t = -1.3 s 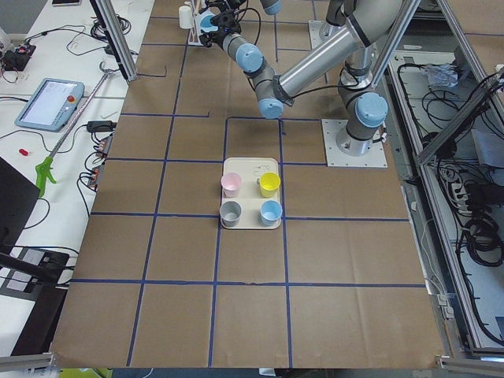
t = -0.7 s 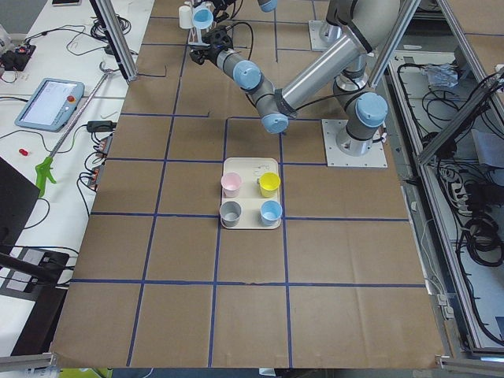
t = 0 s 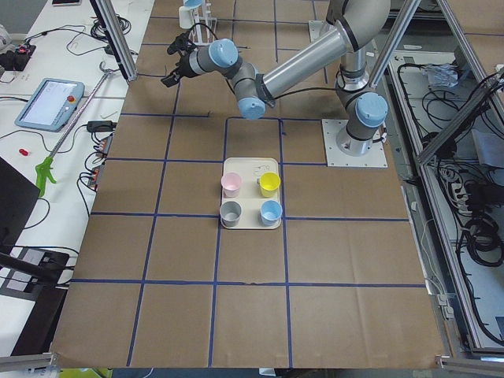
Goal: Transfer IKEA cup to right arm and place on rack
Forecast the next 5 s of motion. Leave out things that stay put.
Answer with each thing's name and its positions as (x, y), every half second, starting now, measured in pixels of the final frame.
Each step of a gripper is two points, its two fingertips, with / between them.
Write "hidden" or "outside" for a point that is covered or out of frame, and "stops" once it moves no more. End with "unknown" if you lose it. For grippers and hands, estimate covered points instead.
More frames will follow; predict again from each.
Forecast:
robot's left gripper: (164, 81)/(177, 66) (175, 83)/(184, 69) (206, 68)/(211, 53) (226, 63)/(225, 46) (237, 67)/(235, 50) stops

